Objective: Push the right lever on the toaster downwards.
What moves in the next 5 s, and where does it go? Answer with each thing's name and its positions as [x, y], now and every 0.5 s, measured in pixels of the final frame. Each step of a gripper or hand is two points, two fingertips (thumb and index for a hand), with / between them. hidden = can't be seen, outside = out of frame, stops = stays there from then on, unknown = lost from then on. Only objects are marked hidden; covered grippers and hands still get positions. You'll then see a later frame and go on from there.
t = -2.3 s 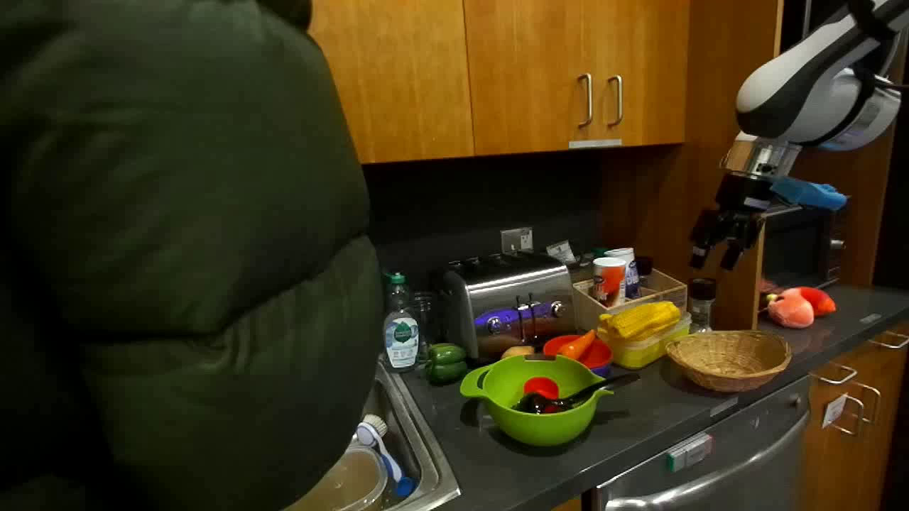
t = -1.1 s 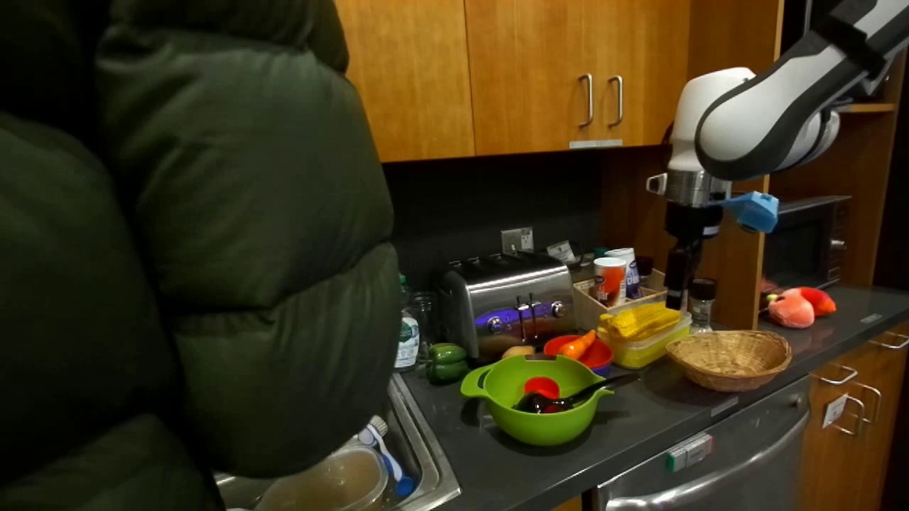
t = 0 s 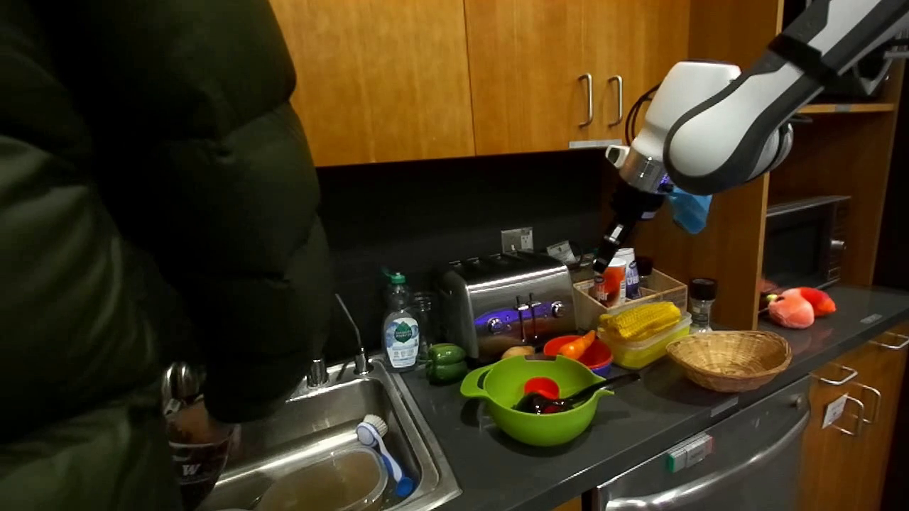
dark maroon mug: [196, 461] [193, 470] [190, 477] [187, 475] [199, 469] [210, 466] [204, 466] [191, 470] [189, 479] stops
human hand: [173, 430]/[202, 434] [172, 440]/[200, 445] [171, 450]/[199, 455] [174, 458]/[203, 458] [180, 475]/[222, 471] [192, 484]/[237, 480] [201, 469]/[233, 473] [188, 453]/[220, 461] [185, 468]/[216, 476] [169, 452]/[199, 460] [161, 439]/[194, 447]
gripper: [602, 264]/[598, 270] [587, 273]/[587, 273] [609, 273]/[604, 279] [670, 271]/[660, 278] [643, 283]/[643, 284] [608, 290]/[608, 290] [601, 289]/[601, 289] [605, 291]/[605, 291] [579, 298]/[579, 299] [564, 273]/[564, 273] [559, 282]/[559, 282]

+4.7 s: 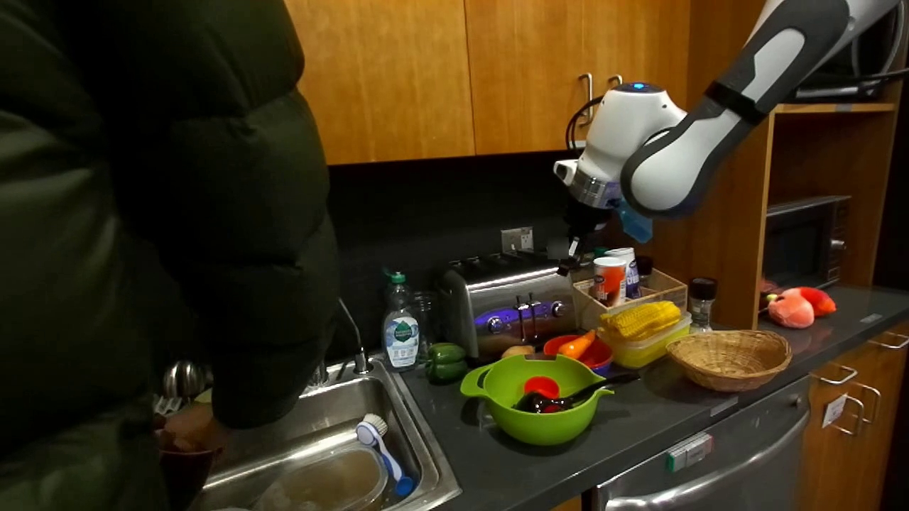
black toaster lever: [535, 304] [535, 304] [535, 304] [535, 304] [535, 304] [535, 304] [535, 305] [535, 310] [536, 315] [537, 320] [537, 323]
dark maroon mug: [183, 474] [186, 475] [184, 478] [181, 480] [197, 472] [214, 467] [210, 468] [191, 475] [182, 471] [176, 463] [182, 473]
human hand: [161, 439]/[192, 446] [161, 440]/[194, 447] [166, 441]/[198, 449] [171, 442]/[201, 451] [186, 461]/[222, 468] [205, 485]/[239, 473] [200, 476]/[241, 482] [192, 444]/[224, 475] [178, 430]/[209, 456] [164, 421]/[195, 434] [157, 464]/[192, 457]
gripper: [561, 272]/[561, 273] [557, 287]/[557, 287] [547, 286]/[547, 287] [538, 281]/[538, 281] [540, 286]/[540, 286] [536, 294]/[536, 294] [537, 301]/[537, 301] [539, 308]/[538, 308] [539, 312]/[539, 312] [542, 318]/[542, 318] [544, 324]/[544, 324]

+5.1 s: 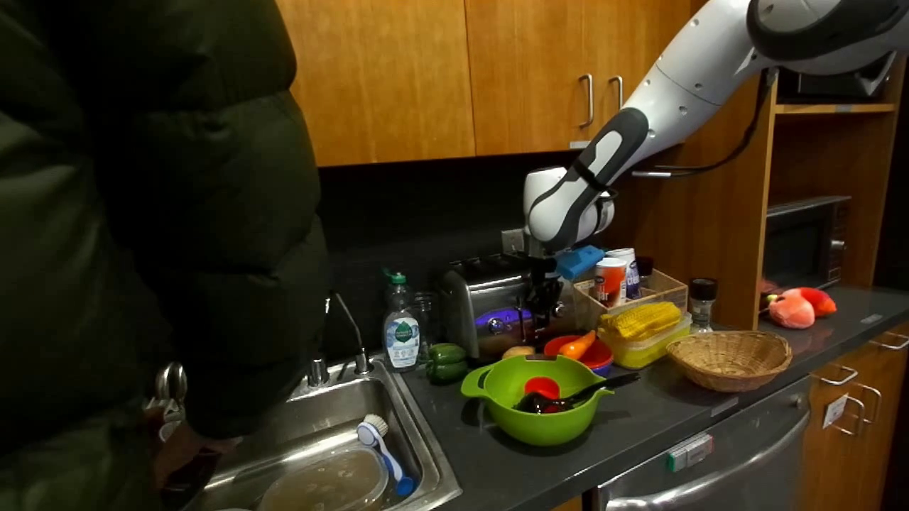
dark maroon mug: [183, 476] [177, 482] [178, 478] [181, 473] [179, 470] [175, 469] [171, 467] [171, 469] [172, 471] [173, 479] [205, 485]
human hand: [156, 471]/[192, 461] [180, 482]/[198, 499] [177, 480]/[202, 493] [173, 477]/[205, 484] [171, 465]/[206, 473] [172, 445]/[206, 459] [174, 428]/[206, 447] [176, 430]/[204, 449] [178, 432]/[203, 450] [193, 408]/[218, 392] [210, 338]/[241, 335]

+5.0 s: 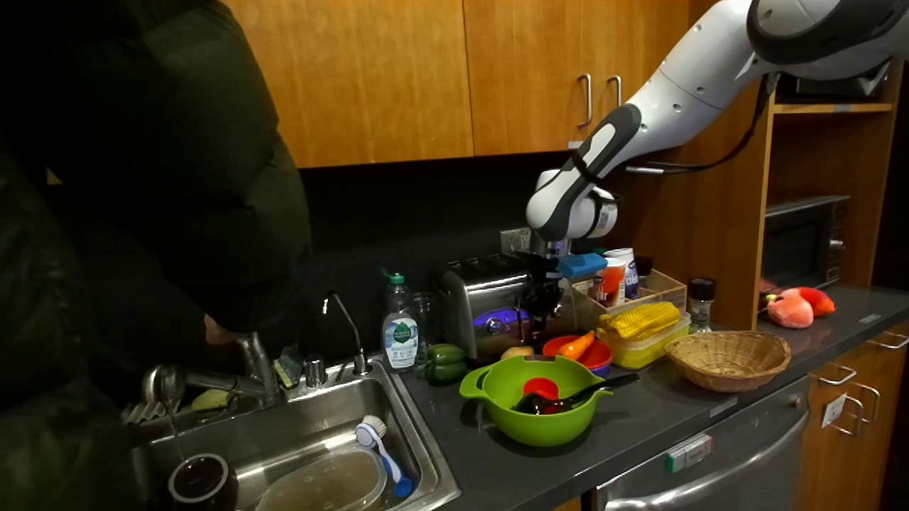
black toaster lever: [537, 324] hidden hidden hidden [535, 304] stops
dark maroon mug: [205, 485] [201, 499] [195, 500] [165, 489] hidden hidden hidden hidden hidden hidden hidden
gripper: [540, 329]/[539, 329] [522, 351]/[522, 351] [530, 350]/[529, 350] [527, 343]/[527, 343] [521, 321]/[521, 321] [528, 296]/[528, 296] [534, 286]/[534, 287] [529, 291]/[529, 291] [532, 292]/[532, 292] [532, 294]/[532, 294] [533, 302]/[533, 302]

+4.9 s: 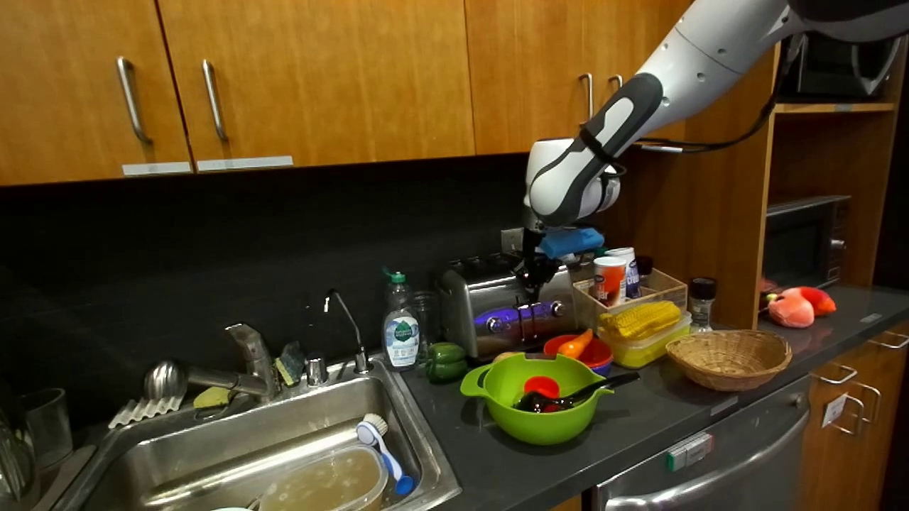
black toaster lever: [535, 304] [535, 312] [536, 319] [537, 324] [537, 326] [537, 326] [537, 325] [537, 324] [537, 324] [537, 327] hidden
gripper: [533, 299]/[532, 299] [534, 310]/[534, 310] [536, 318]/[535, 318] [537, 326]/[536, 326] stops

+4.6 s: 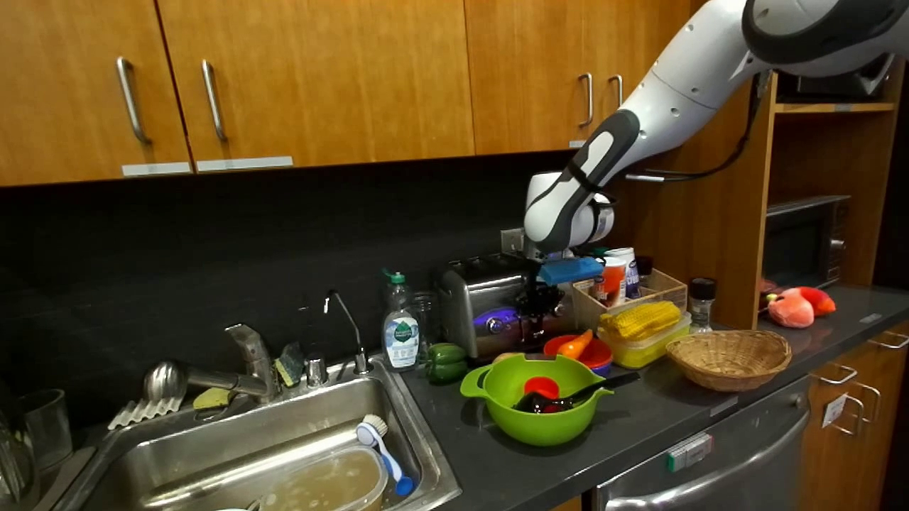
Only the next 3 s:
black toaster lever: [537, 328] hidden hidden hidden [535, 304] stops
gripper: [537, 329]/[536, 329] [538, 330]/[538, 330] [546, 346]/[545, 346] [544, 335]/[544, 335] [549, 312]/[548, 313] [559, 314]/[553, 321] [563, 311]/[554, 322]

